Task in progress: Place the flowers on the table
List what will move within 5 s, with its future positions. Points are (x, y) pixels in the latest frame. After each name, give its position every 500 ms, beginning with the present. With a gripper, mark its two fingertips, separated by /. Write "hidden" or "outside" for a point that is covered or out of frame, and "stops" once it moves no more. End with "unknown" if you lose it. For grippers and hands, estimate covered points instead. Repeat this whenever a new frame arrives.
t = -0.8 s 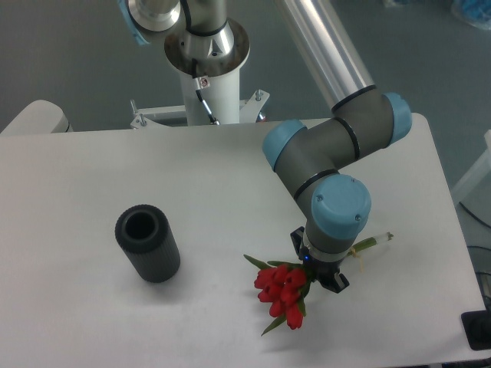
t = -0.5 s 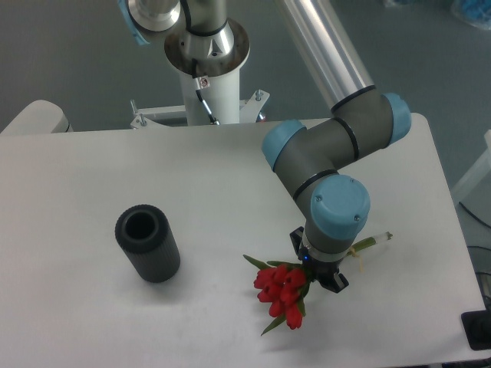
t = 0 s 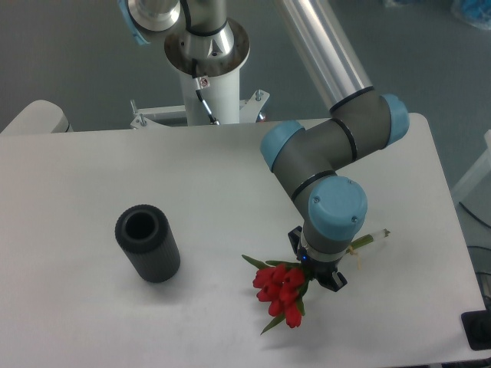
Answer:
bunch of red tulips: (308, 276) (301, 263) (294, 250) (286, 237) (277, 220) (270, 221) (266, 235) (266, 240) stops
gripper: (313, 276)/(310, 271) (309, 270)/(306, 267) (300, 261)/(297, 258) (292, 236)/(286, 231) (276, 207)/(274, 206) (273, 217)/(269, 217) (273, 229)/(258, 226) (289, 232)/(248, 224) (302, 245)/(260, 235) (317, 259)/(277, 239) (327, 277)/(290, 249)

